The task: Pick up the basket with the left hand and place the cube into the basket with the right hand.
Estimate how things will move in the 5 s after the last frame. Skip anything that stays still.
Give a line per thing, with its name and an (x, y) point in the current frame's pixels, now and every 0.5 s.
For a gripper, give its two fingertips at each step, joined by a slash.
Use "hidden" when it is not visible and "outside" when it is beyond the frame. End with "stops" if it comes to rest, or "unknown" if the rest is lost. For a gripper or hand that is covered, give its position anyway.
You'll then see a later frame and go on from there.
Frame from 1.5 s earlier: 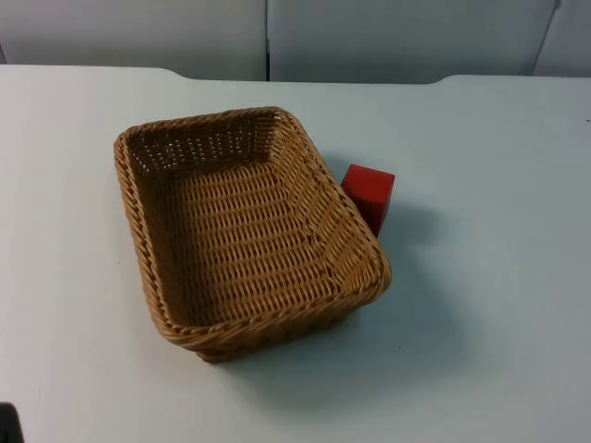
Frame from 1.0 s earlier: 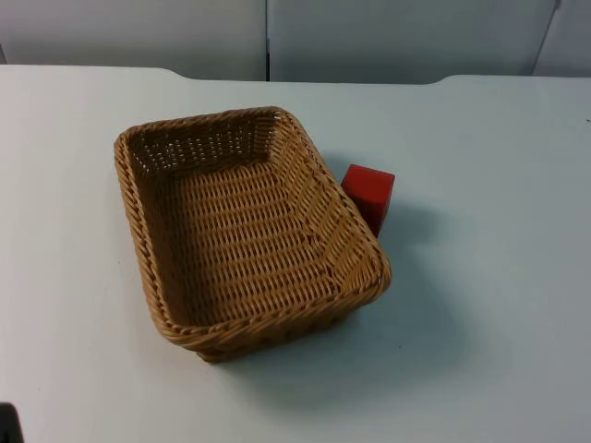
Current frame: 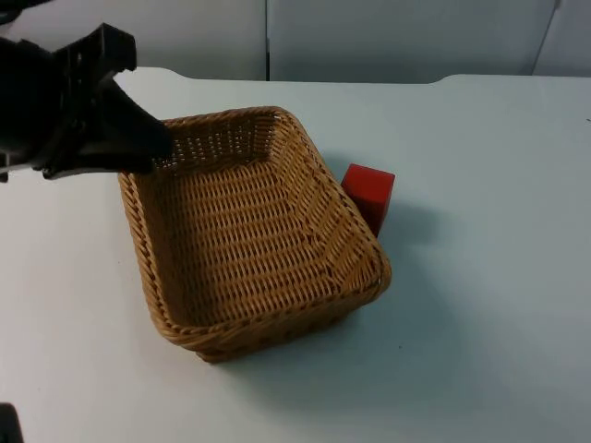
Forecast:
brown wicker basket: (248, 233) (242, 237) (237, 241) (241, 234) (215, 152) (210, 145) (209, 143) (208, 142) stops
robot's left gripper: (157, 161)/(175, 148) (114, 155)/(159, 134) (116, 244)/(162, 225) (158, 226)/(167, 222) (134, 147)/(143, 141) (125, 133)/(134, 127) stops
robot's right gripper: outside outside outside outside outside outside outside outside outside outside (490, 189)/(531, 132)

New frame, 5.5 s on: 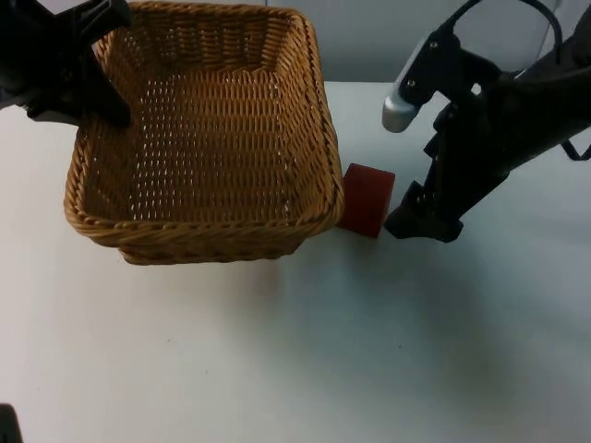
brown wicker basket: (205, 135) (203, 131) (202, 129) (198, 123) (196, 119) (195, 121) (193, 124) (193, 123) (193, 122) (192, 120) (201, 144)
red cube: (365, 200) (364, 201) (363, 193) (368, 167) hidden (200, 61) (198, 132) (201, 138) (201, 137) (199, 135) (208, 158)
robot's left gripper: (120, 126)/(129, 121) (118, 123)/(127, 118) (117, 122)/(126, 117) (110, 113)/(119, 108) (109, 112)/(118, 107) (109, 112)/(118, 107) (108, 112)/(117, 107) (108, 112)/(117, 107) (108, 112)/(117, 107) (107, 110)/(116, 105) (123, 146)/(132, 141)
robot's right gripper: (393, 224)/(422, 166) (383, 221)/(413, 165) (357, 226)/(376, 199) (388, 74)/(420, 49) outside (183, 66)/(216, 45) (185, 94)/(225, 57) outside outside stops

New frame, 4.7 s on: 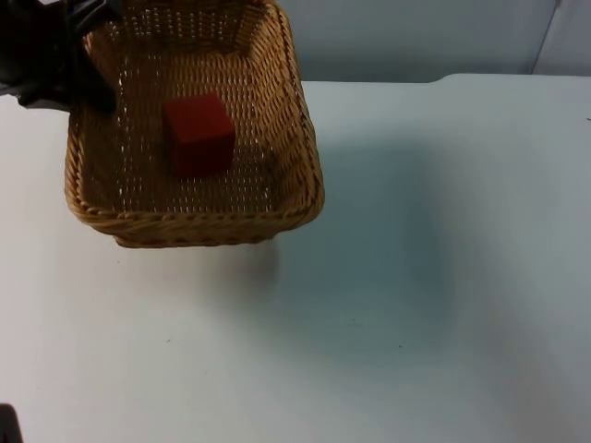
brown wicker basket: (191, 119) (208, 160) (225, 201) (238, 234) stops
red cube: (199, 135) (215, 174) (232, 213) (245, 244) stops
robot's left gripper: (106, 109)/(115, 104) (137, 165)/(145, 160) (164, 224)/(176, 215) (128, 192)/(174, 175) (114, 15)/(114, 15) outside outside stops

